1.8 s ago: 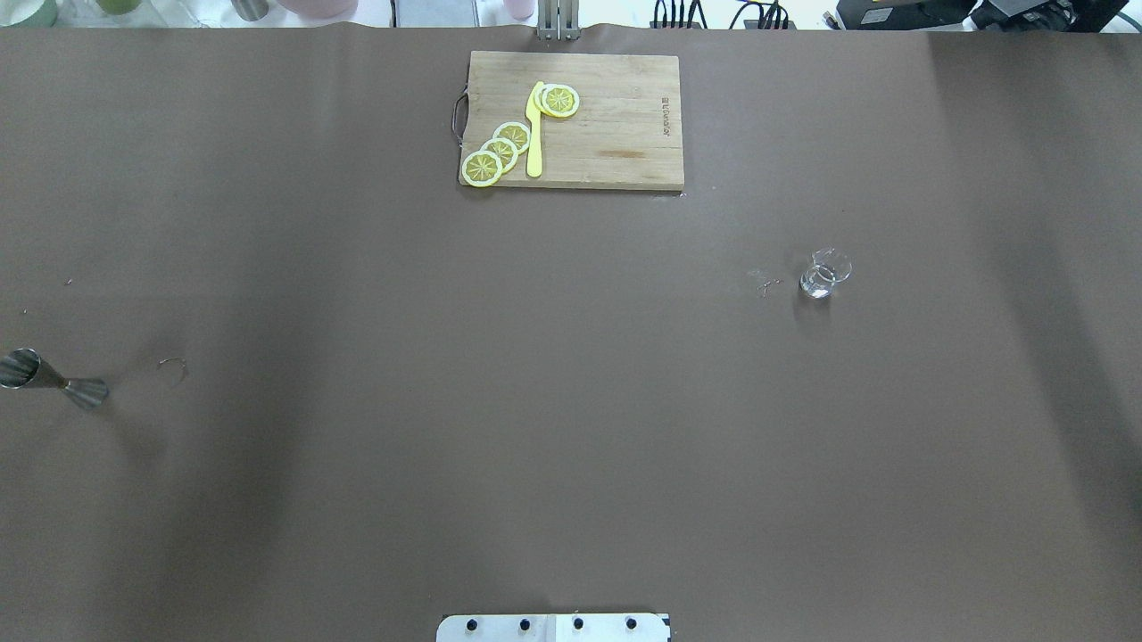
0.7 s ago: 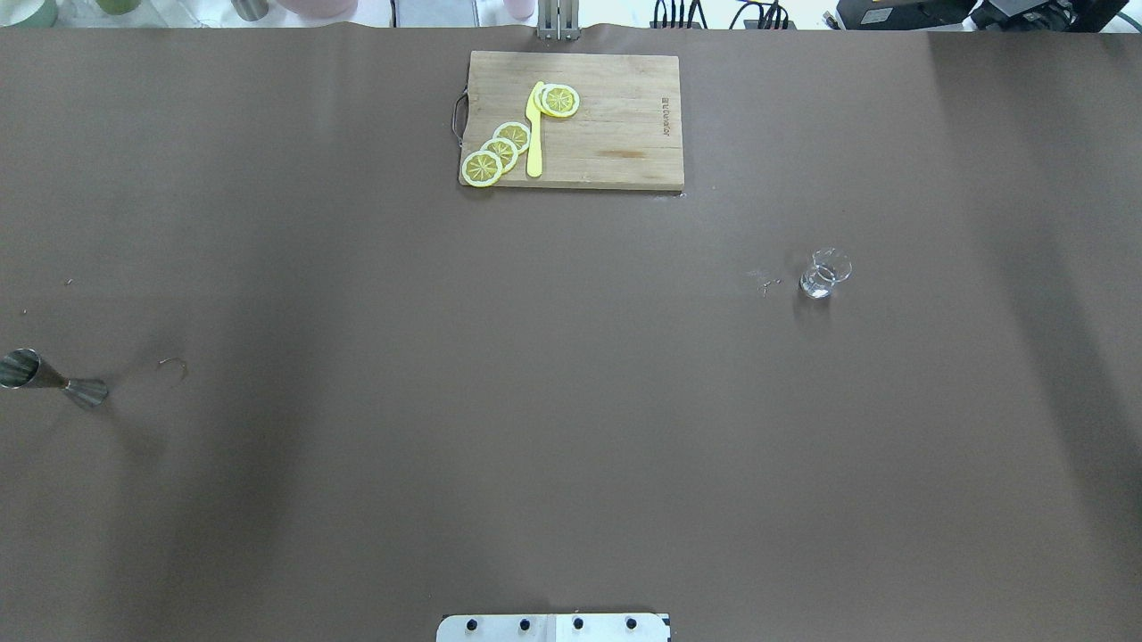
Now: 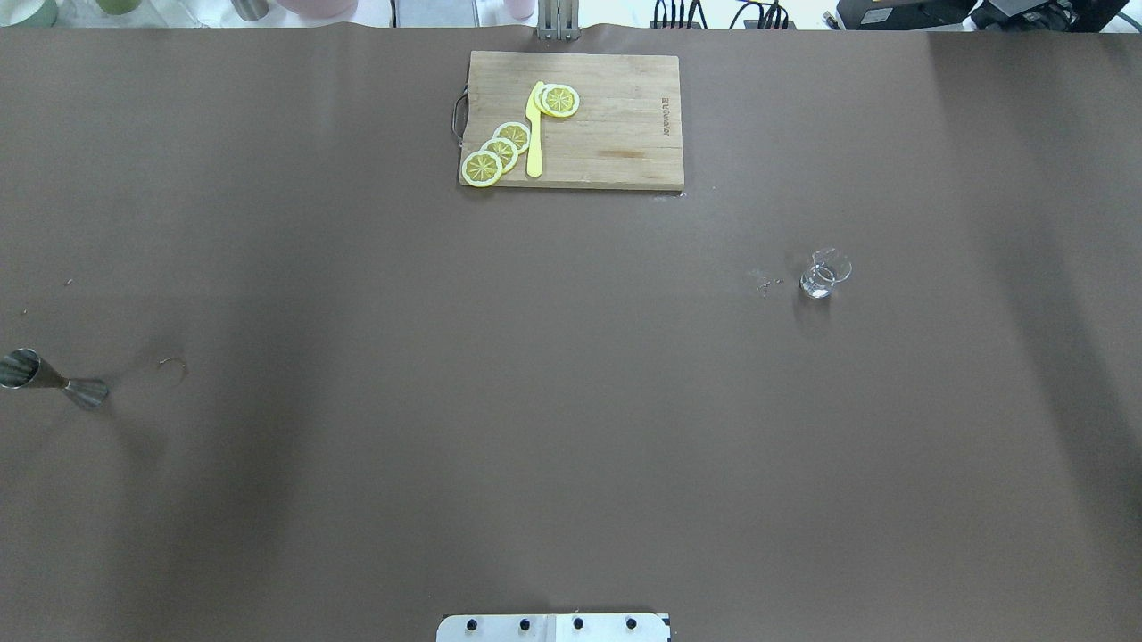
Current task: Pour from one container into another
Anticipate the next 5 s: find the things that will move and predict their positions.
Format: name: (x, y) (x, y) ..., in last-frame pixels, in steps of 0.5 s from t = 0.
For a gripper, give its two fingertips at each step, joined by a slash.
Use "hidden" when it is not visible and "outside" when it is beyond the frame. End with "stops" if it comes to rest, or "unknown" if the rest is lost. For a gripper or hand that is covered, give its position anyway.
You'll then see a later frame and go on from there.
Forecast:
robot's right gripper: outside outside outside outside outside outside outside outside outside (1096, 228)/(1140, 184) (974, 261)/(1016, 218)

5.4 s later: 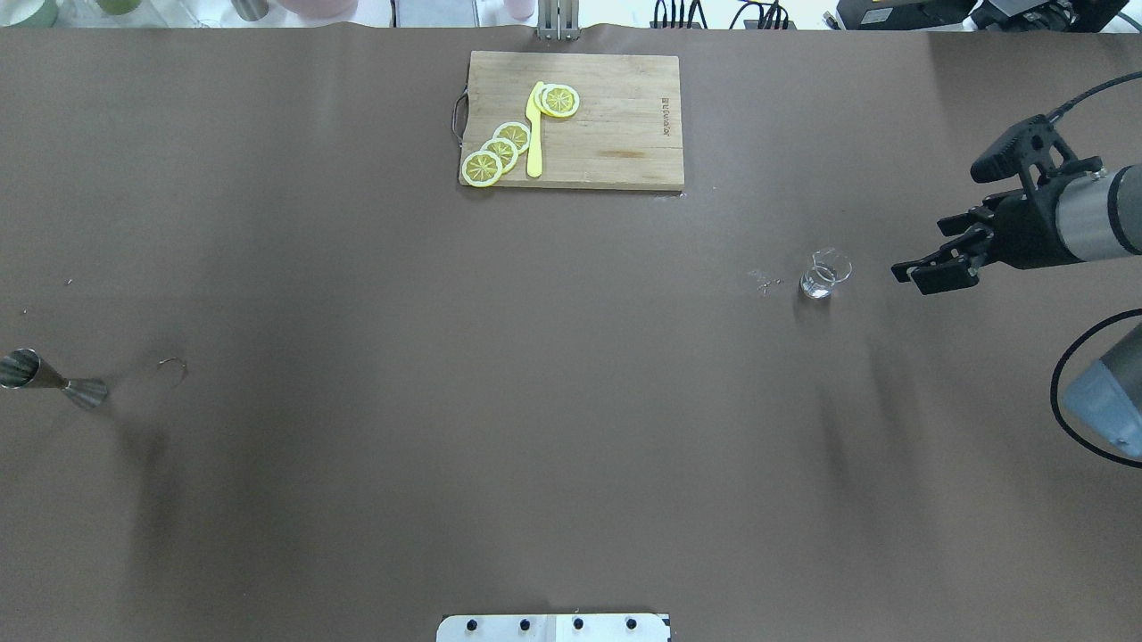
robot's left gripper: outside outside outside outside/(15, 315) outside/(45, 325) outside/(61, 334) (2, 338)/(70, 345) (20, 344)/(87, 350) (28, 346)/(91, 351) (29, 351)/(91, 355) (34, 357)/(92, 360)
robot's right gripper: (897, 269)/(939, 227) (853, 278)/(889, 237) (835, 276)/(869, 233) (826, 278)/(858, 234) (808, 273)/(841, 230) (807, 276)/(838, 238) (809, 281)/(837, 247) (804, 282)/(828, 252) stops

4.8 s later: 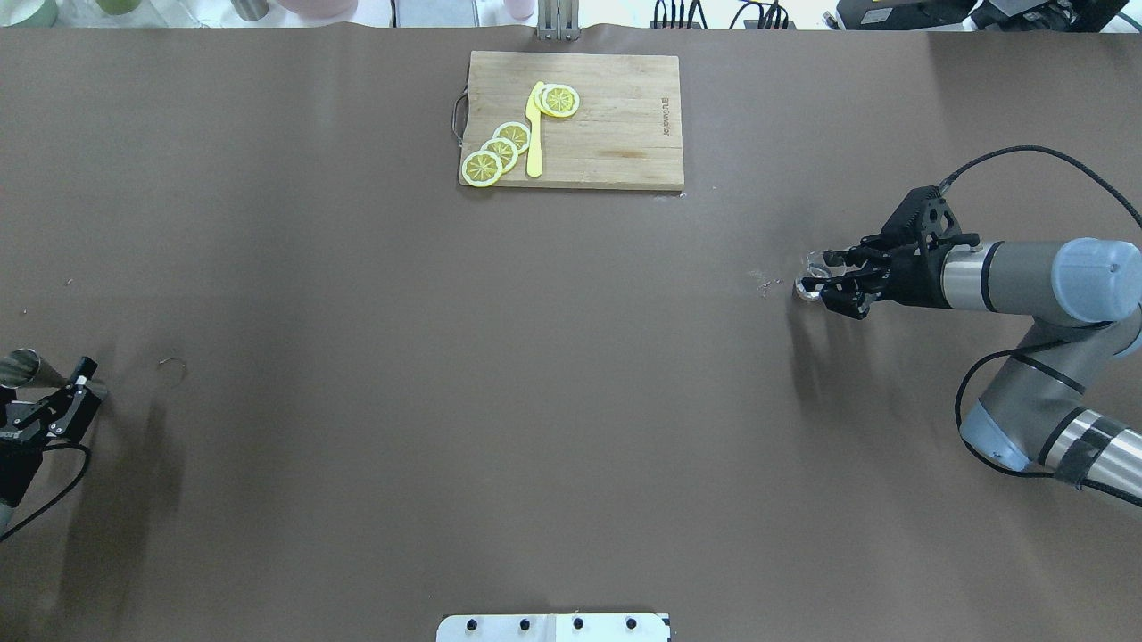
small clear glass cup: (817, 275) (853, 239) (889, 204) (924, 169) (915, 135) (888, 122) (870, 125) (859, 122) (827, 128) (807, 129) (812, 121)
steel double-cone jigger: (54, 378) (52, 377) (51, 376) (50, 375) (42, 362) (37, 344) (40, 331) (63, 316) (108, 281) (169, 232) (240, 184)
robot's left gripper: (30, 356)/(91, 359) (40, 358)/(94, 361) (65, 355)/(80, 356) (69, 354)/(83, 355) (60, 341)/(74, 343) (53, 317)/(69, 319) (62, 304)/(79, 307) (96, 281)/(115, 285) (139, 243)/(159, 247) (199, 196)/(219, 201) (260, 159)/(280, 164)
robot's right gripper: (804, 278)/(823, 255) (817, 265)/(835, 241) (875, 224)/(892, 199) (915, 175)/(929, 148) (907, 143)/(921, 115) (880, 119)/(898, 89) (855, 136)/(870, 101) (861, 124)/(873, 83) (807, 143)/(817, 102) (794, 138)/(805, 98) (798, 131)/(812, 91)

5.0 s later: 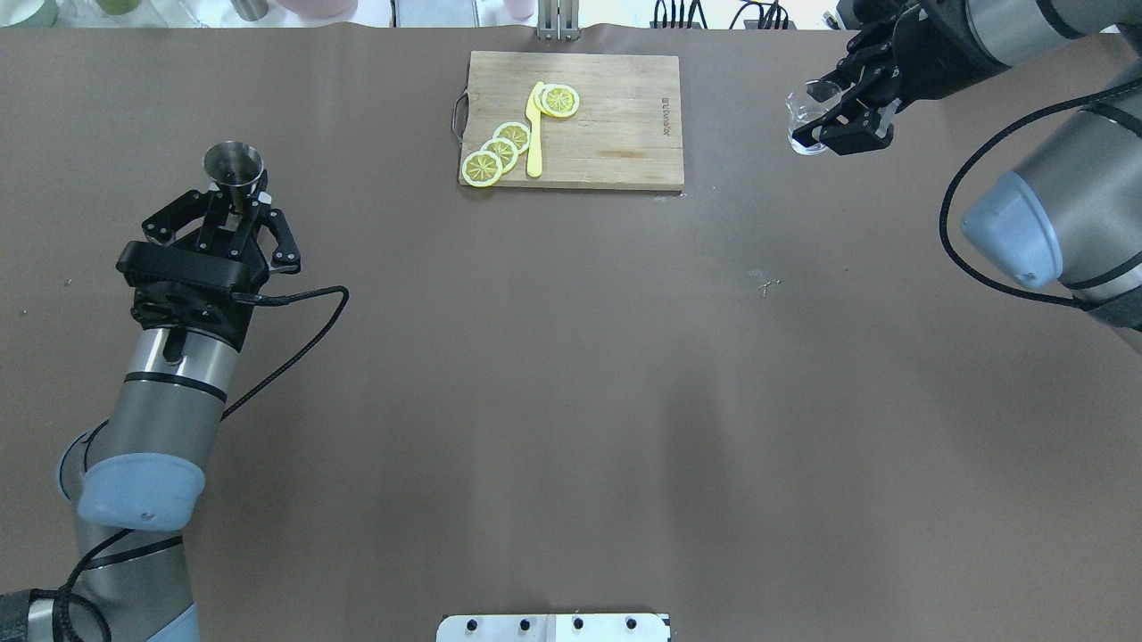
small clear glass cup: (812, 121) (810, 117) (811, 122) (795, 102) (787, 70) (773, 43) (776, 44) (779, 44) (771, 34) stops
steel double-cone jigger: (235, 185) (337, 133) (394, 84) (505, 31) (582, 49) (641, 84) (657, 88) (671, 91) (678, 86) (686, 82) (691, 81)
robot's left gripper: (257, 160)/(277, 165) (344, 116)/(362, 122) (407, 54)/(423, 61) (492, 17)/(506, 26) (562, 41)/(575, 50) (616, 71)/(629, 80) (643, 73)/(656, 82) (649, 72)/(661, 82) (655, 68)/(668, 78) (664, 65)/(676, 75) (670, 63)/(682, 73)
robot's right gripper: (798, 132)/(812, 91) (798, 133)/(811, 92) (795, 138)/(810, 98) (783, 118)/(797, 77) (777, 86)/(789, 43) (764, 60)/(775, 17) (767, 60)/(778, 17) (768, 60)/(780, 18) (764, 51)/(774, 8) (761, 46)/(772, 2) (764, 41)/outside

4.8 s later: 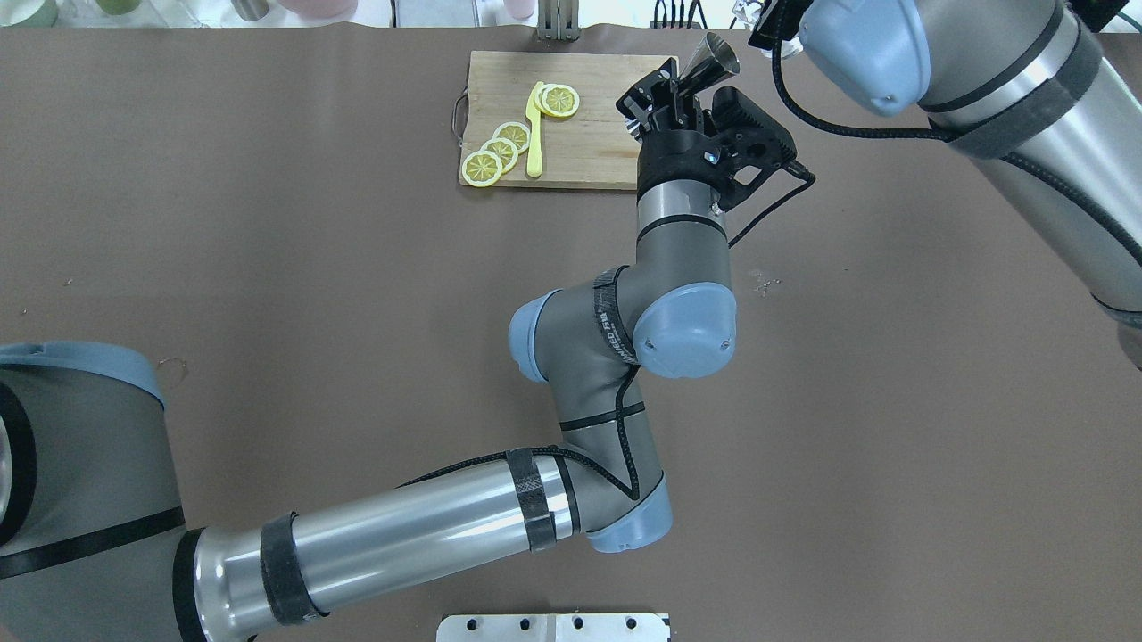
robot's right gripper: (761, 40)/outside (768, 49)/(778, 4) (775, 56)/(783, 11) stops

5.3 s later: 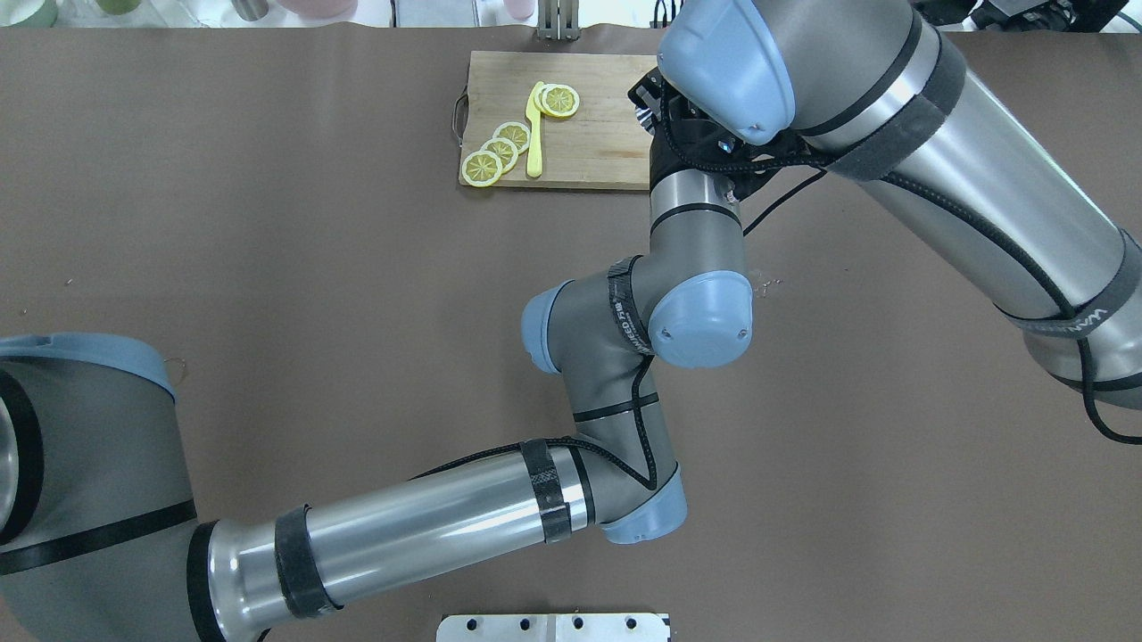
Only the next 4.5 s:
small clear glass cup: hidden hidden hidden hidden hidden hidden hidden hidden (897, 14) (940, 61)
steel double-cone jigger: (698, 77) (697, 76) (696, 73) hidden hidden hidden (695, 70) (687, 61) (668, 48) (598, 47)
robot's left gripper: (679, 55)/(691, 64) (678, 53)/(690, 63) (677, 51)/(689, 61) (677, 50)/(689, 60) (677, 50)/(690, 60) (677, 50)/(689, 60) (678, 49)/(690, 58) (673, 40)/(686, 50) (642, 30)/(656, 40) (571, 37)/(585, 45)
robot's right gripper: (783, 49)/(781, 1) (776, 46)/outside (777, 46)/outside (778, 44)/outside (777, 44)/outside (773, 45)/outside (783, 39)/outside (829, 21)/outside (900, 37)/outside (938, 83)/(953, 42)

